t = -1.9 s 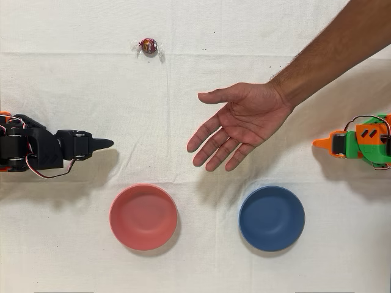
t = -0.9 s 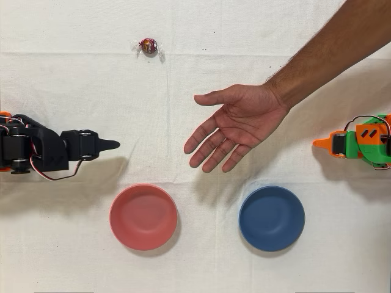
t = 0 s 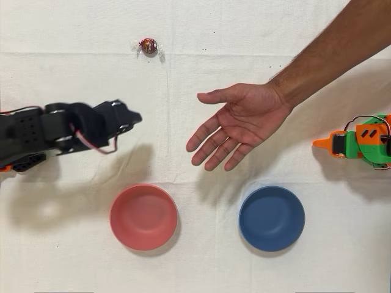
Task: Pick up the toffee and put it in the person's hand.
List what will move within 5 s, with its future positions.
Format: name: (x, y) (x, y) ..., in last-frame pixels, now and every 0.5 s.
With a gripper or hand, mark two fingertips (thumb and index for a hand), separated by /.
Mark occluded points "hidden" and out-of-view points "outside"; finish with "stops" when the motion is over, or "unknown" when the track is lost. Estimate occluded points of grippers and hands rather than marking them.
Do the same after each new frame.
red wrapped toffee: (148, 46) (148, 46) (148, 46) (148, 46) (148, 46) (147, 43) (145, 40) (145, 39) (145, 38) (151, 39) (162, 40)
person's hand: (198, 96)/(188, 150) (196, 92)/(186, 146) (194, 90)/(184, 144) (192, 89)/(182, 142) (190, 87)/(180, 141) (189, 86)/(179, 140) (188, 85)/(178, 139) (187, 82)/(178, 136) (187, 80)/(177, 133) stops
gripper: (137, 120)/(139, 119) (152, 87)/(152, 87) (145, 61)/(146, 60) (148, 54)/(151, 50) (150, 50)/(157, 41) (149, 49)/(156, 39) (144, 47)/(151, 35) (141, 45)/(148, 33) (141, 46)/(147, 34) (148, 46)/(153, 36) (160, 42)/(166, 32)

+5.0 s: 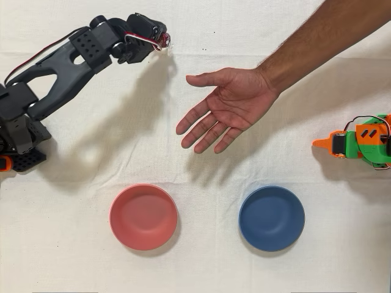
red wrapped toffee: (162, 40) (175, 44) (190, 75) (202, 81) (214, 87) (219, 95) (214, 106) hidden hidden hidden hidden
person's hand: (186, 78)/(178, 132) (187, 64)/(177, 132) (187, 66)/(176, 131) (184, 62)/(175, 134) (182, 58)/(174, 136) (180, 56)/(173, 138) (179, 55)/(172, 138) outside outside outside outside
gripper: (160, 42)/(166, 32) (173, 44)/(179, 33) (189, 74)/(195, 64) (213, 89)/(219, 79) (220, 87)/(226, 78) (219, 89)/(225, 80) (217, 90)/(225, 79) (215, 94)/(222, 85) (195, 136)/(195, 136) (147, 168)/(147, 168) (118, 162)/(118, 162)

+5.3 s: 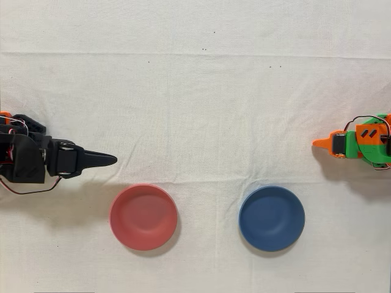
gripper: (118, 159)/(118, 159) (119, 155)/(119, 155) (117, 148)/(117, 148) (112, 147)/(112, 147) (108, 146)/(108, 146) stops

